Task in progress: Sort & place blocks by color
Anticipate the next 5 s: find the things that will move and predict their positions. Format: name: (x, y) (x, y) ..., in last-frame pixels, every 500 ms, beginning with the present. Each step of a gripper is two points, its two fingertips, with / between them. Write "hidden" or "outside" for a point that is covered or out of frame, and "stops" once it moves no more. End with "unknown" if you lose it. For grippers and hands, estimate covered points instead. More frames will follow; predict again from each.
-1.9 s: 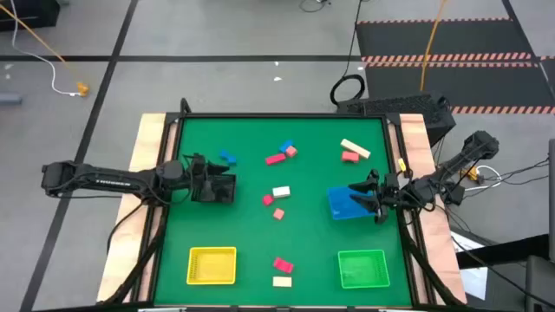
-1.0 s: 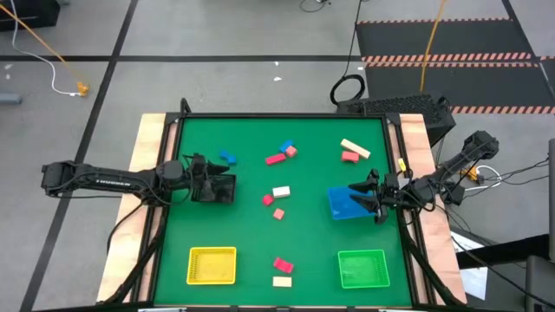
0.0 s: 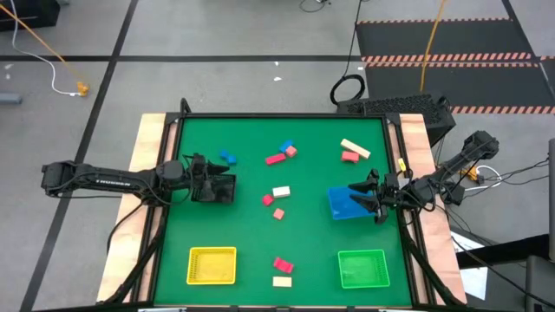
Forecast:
robot's right gripper: (349, 198)/(348, 189) (350, 198)/(349, 189) (352, 194)/(350, 186) (352, 193)/(350, 187) (352, 193)/(349, 188) (353, 192)/(351, 186) (356, 170)/(358, 162) (354, 151)/(359, 144) (346, 129)/(354, 123) (347, 119)/(356, 116) (347, 133)/(354, 131)

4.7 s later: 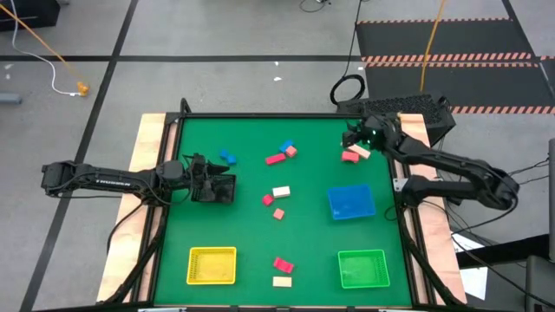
long wooden block: (356, 148) (356, 148) (355, 149) (354, 150) (353, 150) (351, 147) (348, 144) (345, 173) (340, 208) (336, 244) (368, 266)
robot's right gripper: (347, 125)/(355, 123) (345, 137)/(355, 134) (347, 143)/(357, 139) (346, 148)/(355, 143) (348, 153)/(356, 148) (352, 150)/(353, 150) (344, 142)/(345, 141) (326, 175)/(327, 174) (324, 206)/(324, 205) (332, 248)/(332, 247) (369, 274)/(370, 273)

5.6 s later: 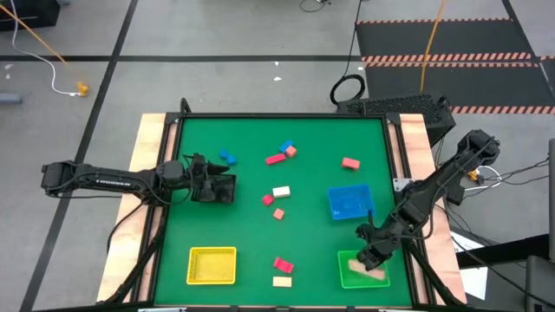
red arch block: (350, 164) (350, 164) (350, 164) hidden hidden (350, 164) (350, 164) (350, 164) (345, 169) (340, 174) (339, 183)
robot's right gripper: (367, 271)/(370, 269) (358, 271)/(361, 268) (323, 213)/(325, 208) (326, 175)/(332, 169) (341, 168)/(347, 159) (343, 164)/(348, 155) (347, 170)/(352, 161) (344, 169)/(349, 161) (343, 169)/(347, 165) (335, 165)/(338, 161) (335, 192)/(336, 190)

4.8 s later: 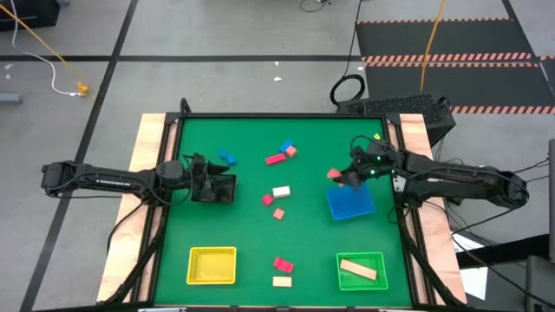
red arch block: (337, 178) (342, 192) (345, 205) (338, 204) stops
robot's left gripper: (230, 169)/(233, 179) (230, 169)/(233, 179) (230, 169)/(233, 179) (230, 169)/(233, 179) (230, 160)/(231, 169) (223, 150)/(223, 162) (224, 148)/(227, 161) (221, 138)/(230, 151) (214, 136)/(225, 145) (211, 149)/(224, 152) (215, 152)/(224, 154)
robot's right gripper: (333, 179)/(334, 177) (341, 206)/(343, 204) (342, 206)/(345, 203) (338, 205)/(342, 201) (334, 202)/(336, 198) (329, 195)/(331, 188) (325, 171)/(329, 164) (326, 165)/(328, 157) stops

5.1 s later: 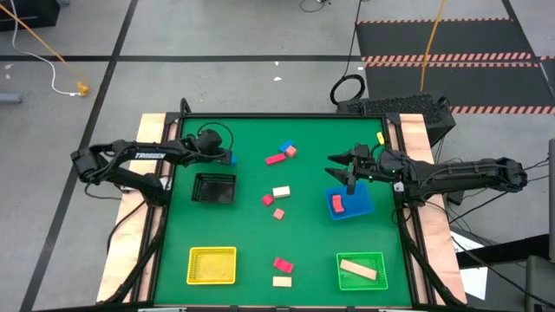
blue cube: hidden hidden hidden (233, 159) (221, 189) (215, 188) (214, 188) (214, 189) (213, 189) hidden hidden
robot's left gripper: (216, 152)/(222, 154) (222, 152)/(223, 152) (228, 150)/(228, 150) (233, 153)/(233, 153) (221, 183)/(221, 183) (215, 181)/(215, 182) (215, 180)/(219, 184) (235, 171)/(238, 176) (249, 177)/(251, 185) (256, 185)/(259, 193) (265, 194)/(268, 202)

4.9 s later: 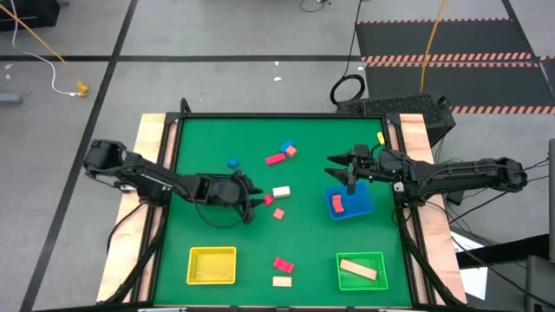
red cube: (268, 199) (268, 199) (268, 199) hidden hidden (266, 198) (245, 223) (220, 255) (207, 267) stops
robot's left gripper: (263, 192)/(266, 201) (268, 200)/(271, 208) (267, 191)/(273, 204) (264, 189)/(272, 201) (266, 192)/(271, 199) (270, 193)/(273, 199) (248, 221)/(251, 227) (211, 244)/(216, 252) (207, 250)/(209, 254) (239, 224)/(240, 228) (266, 198)/(268, 203)

